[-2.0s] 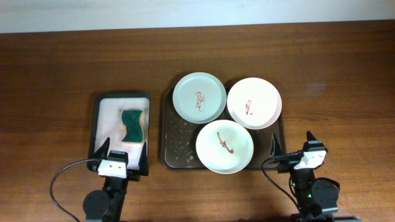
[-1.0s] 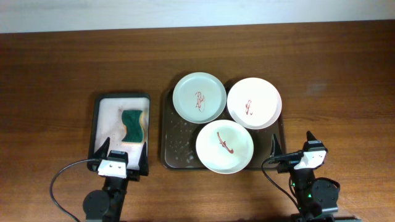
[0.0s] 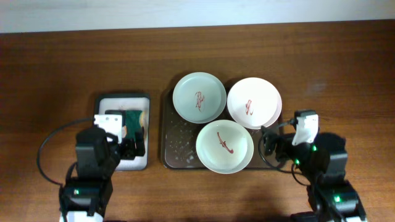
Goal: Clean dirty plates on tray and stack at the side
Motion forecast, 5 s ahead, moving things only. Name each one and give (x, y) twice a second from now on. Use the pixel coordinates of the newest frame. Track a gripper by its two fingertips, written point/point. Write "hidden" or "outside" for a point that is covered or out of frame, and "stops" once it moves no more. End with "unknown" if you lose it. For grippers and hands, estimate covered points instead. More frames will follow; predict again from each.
green and yellow sponge: (133, 126) (134, 128) (135, 129) (135, 131) (134, 131) (193, 134) (210, 133) (199, 131) (168, 120) (161, 121) (188, 120)
cream white plate: (225, 147) (225, 147) (225, 147) (221, 149) (215, 152) (214, 146) (214, 143) (214, 141) (223, 141) (227, 144) (220, 149)
robot's left gripper: (109, 129)/(142, 131) (110, 107)/(142, 108) (133, 128)/(135, 128) (133, 131)/(133, 131) (133, 131)/(133, 131) (200, 126)/(200, 126) (220, 141)/(220, 141) (194, 134)/(194, 134) (170, 124)/(170, 124) (139, 120)/(139, 120) (208, 130)/(208, 130)
robot's right gripper: (263, 129)/(292, 124) (256, 123)/(284, 121) (256, 123)/(284, 121) (250, 143)/(258, 144) (240, 150)/(240, 150) (238, 144)/(238, 144) (238, 144)/(238, 144) (239, 146)/(240, 146) (243, 148)/(243, 148) (257, 142)/(257, 142) (244, 148)/(245, 148)

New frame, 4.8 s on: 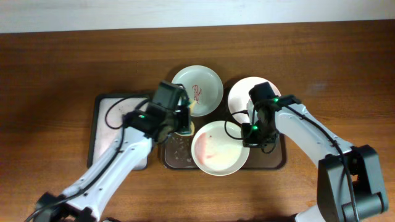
green and yellow sponge: (186, 118) (190, 122) (195, 126) (140, 123) (130, 130) (130, 130) (130, 129) (132, 127) (133, 125) stops
cream white plate: (220, 148) (219, 150) (217, 152) (227, 139) (231, 125) (224, 116) (226, 102) (257, 109) (288, 116) (319, 122) (319, 122)
pale blue plate: (196, 91) (196, 91) (196, 91) (196, 91) (196, 91) (196, 91) (196, 91) (196, 91) (196, 91) (196, 91) (199, 108)
robot's left gripper: (182, 118)/(182, 118) (214, 137)/(214, 137) (195, 128)/(195, 128) (132, 125)/(132, 125) (127, 131)/(127, 131) (127, 130)/(127, 130) (128, 129)/(128, 129) (128, 129)/(128, 129) (129, 129)/(129, 129) (133, 124)/(133, 124) (132, 128)/(132, 128)
robot's right gripper: (247, 146)/(247, 146) (244, 148)/(245, 148) (243, 150)/(244, 150) (244, 151)/(245, 151) (255, 114)/(255, 114) (243, 106)/(243, 106) (252, 103)/(252, 103) (344, 129)/(344, 130) (241, 92)/(258, 90) (213, 81)/(228, 76) (220, 93)/(220, 93)

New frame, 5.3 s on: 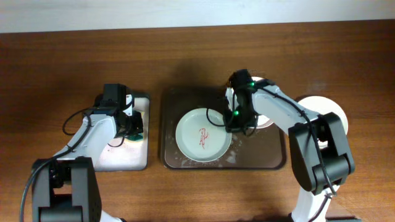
green and yellow sponge: (135, 126) (135, 126) (136, 108) (136, 135) (147, 126) (153, 111) (198, 132) (201, 133) (194, 130) (159, 122) (149, 123)
pale blue plate: (203, 135) (199, 136) (199, 136) (199, 136) (199, 136) (199, 136) (200, 136) (201, 135) (202, 134) (202, 133) (206, 123)
small soapy water tray: (120, 131) (120, 131) (120, 131) (120, 131) (128, 131) (133, 126) stops
robot's left gripper: (132, 127)/(132, 127) (132, 128)/(132, 128) (133, 109)/(133, 109) (133, 135)/(133, 135) (146, 128)/(146, 128) (152, 115)/(152, 115) (205, 138)/(205, 138) (187, 129)/(187, 129) (199, 135)/(199, 135) (159, 121)/(159, 121) (137, 132)/(137, 132)
robot's right gripper: (228, 131)/(228, 131) (225, 135)/(231, 136) (225, 135)/(231, 136) (225, 135)/(231, 137) (225, 135)/(231, 137) (225, 136)/(231, 137) (224, 136)/(231, 137) (228, 139)/(235, 142) (229, 140)/(236, 142) (227, 137)/(237, 140) (225, 135)/(226, 135)

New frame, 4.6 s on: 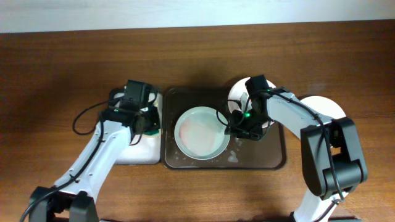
green and yellow sponge: (151, 121) (148, 124) (145, 127) (148, 126) (150, 124) (147, 124) (147, 123) (147, 123) (147, 123) (147, 123) (169, 124)
pale blue plate: (202, 133) (207, 121) (212, 109) (216, 102) (217, 100) (233, 98) (275, 100) (313, 118) (320, 122) stops
pale pink plate: (255, 102) (255, 102) (255, 102) (255, 102) (255, 102) (255, 102) (255, 102) (255, 102) (255, 102) (242, 111) (224, 120)
robot's left gripper: (150, 120)/(150, 120) (137, 129)/(137, 129) (139, 128)/(139, 128) (139, 128)/(139, 128) (150, 129)/(150, 129) (145, 122)/(145, 122) (145, 124)/(145, 124) (145, 124)/(145, 124) (145, 124)/(145, 124) (145, 124)/(145, 124) (161, 117)/(161, 117)
robot's right gripper: (226, 134)/(237, 137) (227, 137)/(227, 137) (250, 109)/(250, 109) (236, 100)/(236, 99) (238, 99)/(238, 99) (247, 98)/(247, 98) (325, 112)/(325, 112) (338, 118)/(346, 128) (273, 94)/(285, 96) (275, 105)/(275, 105) (233, 123)/(236, 123)

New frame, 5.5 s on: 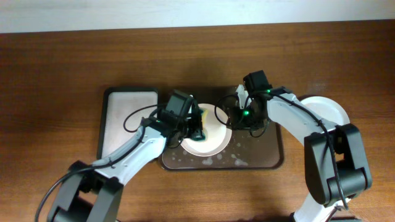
green and yellow sponge: (198, 125) (204, 128) (190, 126) (193, 120) (193, 121) (143, 121) (143, 125) (143, 128) (144, 127) stops
pale pink plate: (205, 129) (205, 129) (202, 128) (203, 127) (205, 127) (207, 127) (223, 115) (231, 105) (249, 100) (301, 109) (321, 122)
robot's left gripper: (197, 126)/(197, 126) (203, 130)/(203, 130) (189, 127)/(189, 127) (207, 131)/(207, 131) (192, 123)/(192, 123) (140, 120)/(140, 120) (141, 130)/(141, 130) (141, 129)/(141, 129) (141, 129)/(141, 129) (140, 123)/(146, 123) (134, 117)/(152, 117)
robot's right gripper: (227, 126)/(237, 126) (227, 128)/(237, 130) (227, 130)/(237, 131) (228, 130)/(238, 132) (231, 132)/(240, 134) (232, 132)/(232, 132) (263, 106)/(263, 106) (248, 101)/(248, 101) (257, 96)/(257, 96) (346, 119)/(346, 119) (311, 106)/(323, 115)

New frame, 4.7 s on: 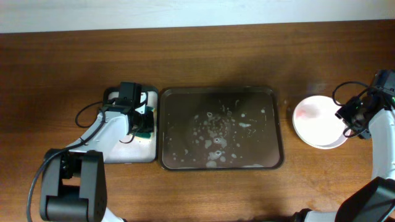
robot's left gripper: (136, 124)/(150, 123) (137, 118)/(149, 118) (129, 127)/(152, 126) (135, 131)/(148, 131) (131, 112)/(155, 111) (131, 109)/(157, 108) (127, 148)/(156, 143) (107, 150)/(141, 146) (105, 154)/(139, 149) stops
robot's right gripper: (341, 115)/(354, 127) (302, 105)/(315, 114) (303, 106)/(315, 114) (303, 107)/(315, 114) (302, 108)/(314, 115) (301, 108)/(313, 115) (251, 135)/(277, 135) (270, 148)/(302, 142) (278, 153)/(312, 146) (279, 143)/(315, 134) (270, 137)/(302, 131)

